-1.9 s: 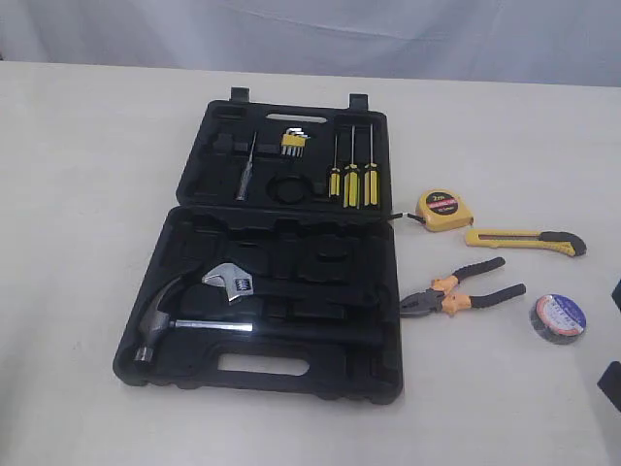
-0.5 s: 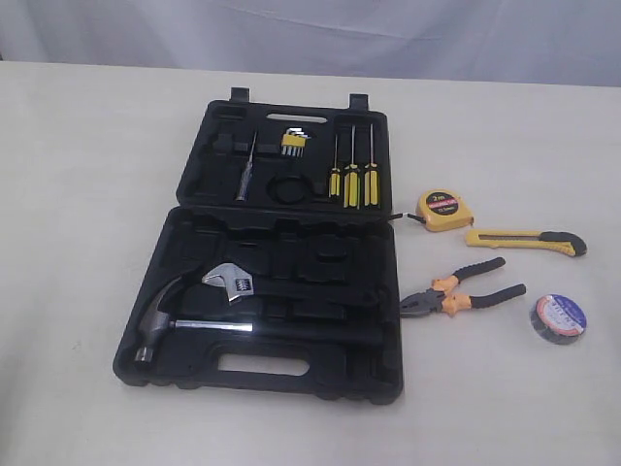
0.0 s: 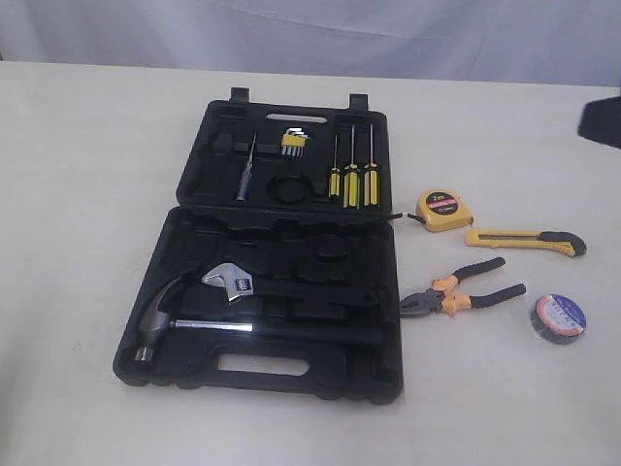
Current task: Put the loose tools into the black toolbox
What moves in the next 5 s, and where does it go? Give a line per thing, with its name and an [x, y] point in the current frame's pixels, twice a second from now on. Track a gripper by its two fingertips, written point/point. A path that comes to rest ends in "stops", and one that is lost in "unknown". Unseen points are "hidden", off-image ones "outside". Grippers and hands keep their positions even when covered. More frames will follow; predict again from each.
yellow tape measure: [444, 210] [444, 210] [444, 210] [444, 210] [444, 210] [452, 194] [460, 178] [336, 168] [258, 177] [232, 200] [207, 222]
robot's right gripper: [594, 120]/[594, 120] [492, 180]/[492, 180] [494, 171]/[494, 171] [458, 179]/[470, 175] [423, 196]/[475, 179] [416, 219]/[464, 206] [425, 203]/[473, 192] [334, 152]/[399, 146] [193, 188]/[259, 184] [179, 215]/[237, 216] [156, 227]/[215, 225]

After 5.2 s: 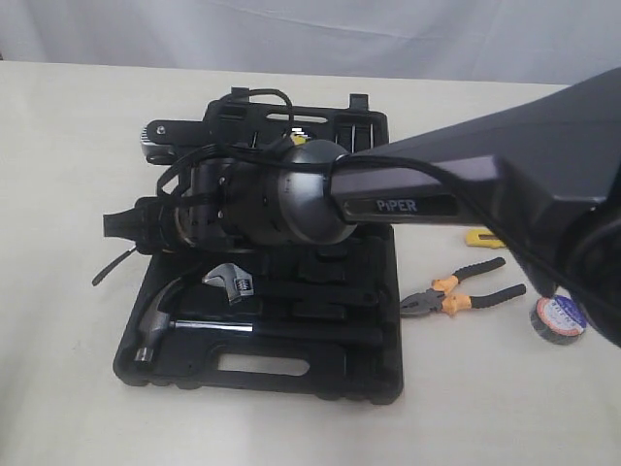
robot's right gripper: [155, 228]/[214, 225] [158, 235]/[217, 230] [144, 229]/[222, 222] [164, 182]/[167, 182] [190, 229]/[190, 229] [188, 214]/[188, 214] [182, 192]/[182, 192] [361, 90]/[361, 90] [608, 187]/[608, 187] [563, 240]/[563, 240] [569, 266]/[569, 266]

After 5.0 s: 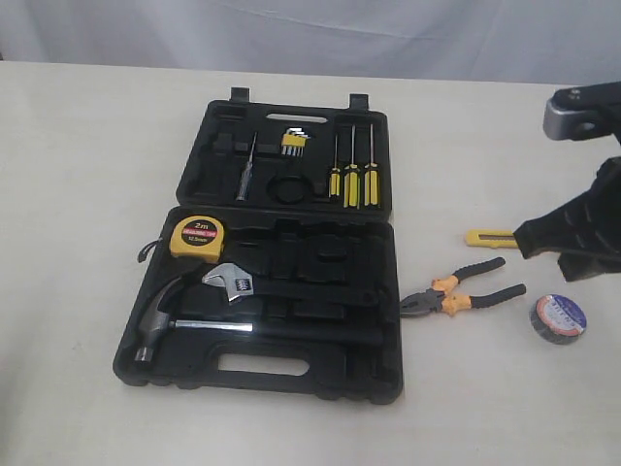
roll of black electrical tape: [558, 318] [558, 318] [558, 318] [558, 318] [558, 318] [558, 318] [549, 290] [528, 217] [399, 147] [295, 171] [290, 178]
robot's right gripper: [569, 266]/[569, 266] [614, 306]/[615, 307] [567, 292]/outside [549, 314]/outside [534, 303]/[611, 314] [533, 312]/[592, 320] [536, 314]/[590, 322] [544, 247]/[604, 256] [355, 125]/[410, 121] [273, 180]/[312, 165] [270, 178]/[309, 163]

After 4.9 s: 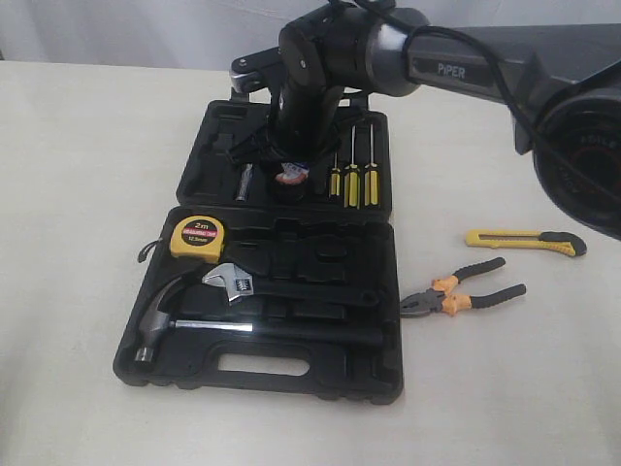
robot's right gripper: [268, 176]/[308, 162] [268, 181]/[308, 167] [263, 196]/[317, 177] [282, 164]/[296, 160] [287, 190]/[287, 190] [282, 173]/[282, 173] [273, 185]/[273, 185] [268, 192]/[268, 192] [268, 169]/[268, 169] [272, 186]/[272, 186] [346, 149]/[346, 149]

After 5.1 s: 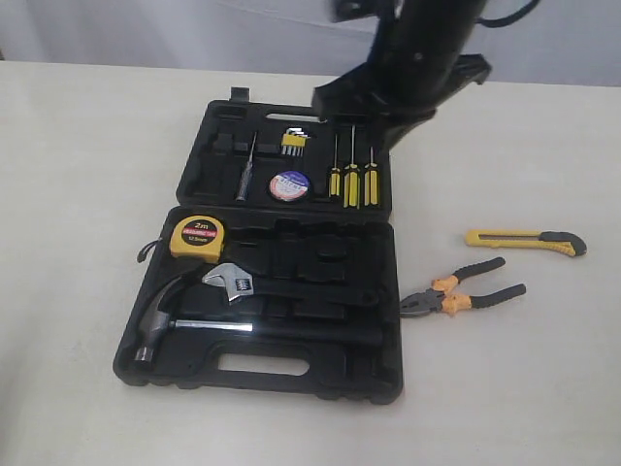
orange and black pliers: [462, 292] [462, 292] [462, 292] [462, 292] [462, 292] [462, 292] [462, 292] [462, 292] [474, 299] [496, 273] [308, 226]
robot's right gripper: [375, 147]/[375, 147] [556, 234]/[556, 234] [555, 248]/[555, 248] [492, 279]/[492, 279] [462, 263]/[462, 262] [447, 319]/[438, 248] [442, 343]/[427, 279] [432, 330]/[424, 289] [432, 325]/[426, 298] [455, 294]/[448, 264] [269, 224]/[270, 195]

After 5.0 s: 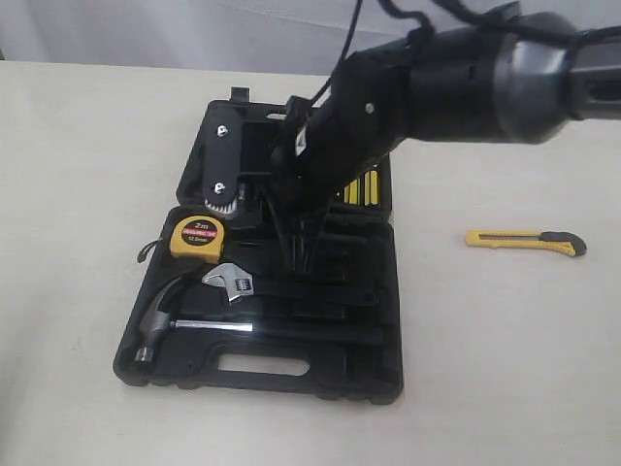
orange and black pliers: [308, 226] [294, 243] [294, 241] [295, 244] stops
robot's right gripper: [269, 224]/[270, 195] [256, 246]/[257, 219] [251, 245]/[256, 218] [249, 270]/[262, 208] [255, 218]/[255, 216] [368, 175]/[368, 175] [478, 200]/[478, 200] [520, 185]/[520, 185] [522, 211]/[535, 185] [534, 258]/[544, 222] [521, 260]/[529, 220]

